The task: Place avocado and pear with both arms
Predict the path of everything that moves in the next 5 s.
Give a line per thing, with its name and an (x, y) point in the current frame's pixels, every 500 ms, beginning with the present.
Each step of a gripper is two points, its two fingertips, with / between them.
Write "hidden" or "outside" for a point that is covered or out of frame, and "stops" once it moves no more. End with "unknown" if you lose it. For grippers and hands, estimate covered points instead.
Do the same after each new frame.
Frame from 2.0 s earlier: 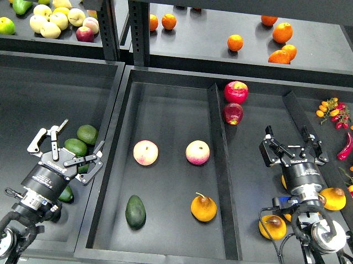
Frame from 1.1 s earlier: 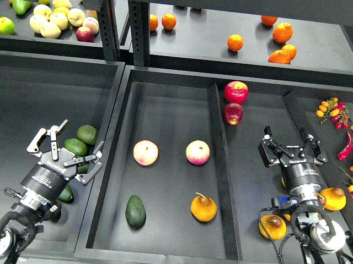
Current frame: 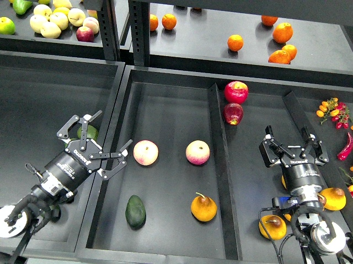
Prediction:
robot's left gripper: (103, 119)/(130, 146) (144, 114)/(148, 150) (165, 152)/(145, 178) (153, 173)/(123, 182) (148, 187)/(118, 189) (155, 198)/(125, 199) (149, 210)/(119, 211) (149, 212)/(120, 213) (143, 211)/(114, 212) stops

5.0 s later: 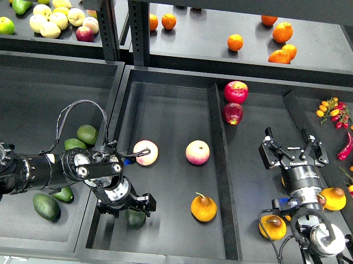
dark green avocado: (136, 212) (136, 212) (136, 212) (136, 212) (136, 212) (135, 215) (136, 217) (135, 212) (137, 193) (139, 174) (117, 157)
robot's left gripper: (141, 212)/(112, 213) (138, 207)/(109, 208) (133, 204)/(104, 206) (133, 205)/(104, 208) (133, 207)/(106, 211) (135, 210)/(109, 215) (136, 210)/(114, 215) (135, 213)/(121, 217) (138, 211)/(128, 214) (153, 176)/(143, 179) (110, 150)/(101, 155)

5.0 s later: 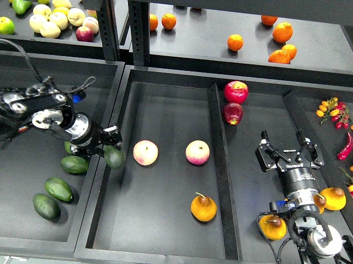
dark green avocado: (114, 156) (83, 152) (68, 163) (59, 180) (65, 183) (69, 184) (73, 180) stops
robot's left gripper: (105, 149)/(96, 153) (69, 151)/(59, 156) (57, 164)/(46, 170) (56, 175)/(45, 181) (63, 176)/(45, 185) (64, 174)/(40, 186) (68, 159)/(42, 174) (52, 121)/(38, 147) (53, 105)/(59, 137) (84, 112)/(103, 142) (93, 119)/(122, 142)
robot's right gripper: (297, 136)/(266, 136) (297, 136)/(266, 136) (298, 136)/(266, 136) (298, 136)/(266, 135) (298, 136)/(266, 135) (297, 137)/(266, 136) (296, 137)/(265, 137) (286, 138)/(255, 139) (258, 144)/(228, 150) (261, 147)/(234, 160) (249, 164)/(227, 186)

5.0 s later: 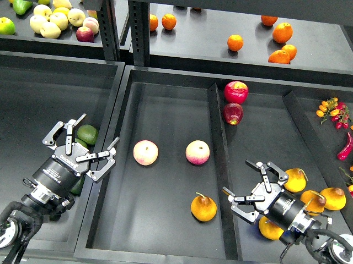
yellow-orange pear: (204, 208) (204, 208) (204, 208) (204, 208) (203, 208) (202, 209) (201, 209) (200, 209) (207, 195) (230, 171) (278, 177)
robot's right gripper: (249, 164)/(227, 187) (242, 194)/(226, 222) (240, 192)/(227, 219) (230, 189)/(219, 217) (216, 194)/(207, 222) (208, 200)/(200, 219) (207, 204)/(203, 212) (207, 205)/(205, 208) (209, 188)/(208, 191) (245, 161)/(243, 164) (286, 173)/(283, 176)

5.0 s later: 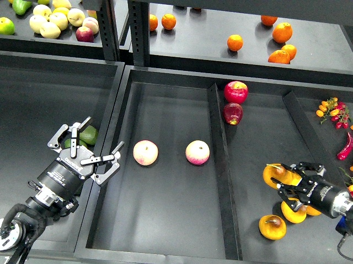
yellow-orange pear: (277, 175) (301, 206) (301, 219) (308, 239) (309, 241) (308, 245) stops
robot's left gripper: (98, 122)/(127, 146) (98, 122)/(127, 146) (99, 122)/(128, 146) (100, 123)/(129, 147) (101, 123)/(130, 148) (102, 124)/(130, 148) (103, 125)/(132, 149) (107, 130)/(135, 155) (107, 132)/(134, 157) (102, 131)/(130, 155) (63, 117)/(96, 135)
robot's right gripper: (283, 172)/(281, 175) (309, 204)/(307, 207) (312, 229)/(309, 233) (318, 234)/(313, 241) (321, 241)/(314, 249) (326, 237)/(311, 255) (327, 196)/(304, 213) (283, 107)/(256, 119) (246, 112)/(220, 125) (264, 97)/(233, 108) (287, 113)/(254, 119)

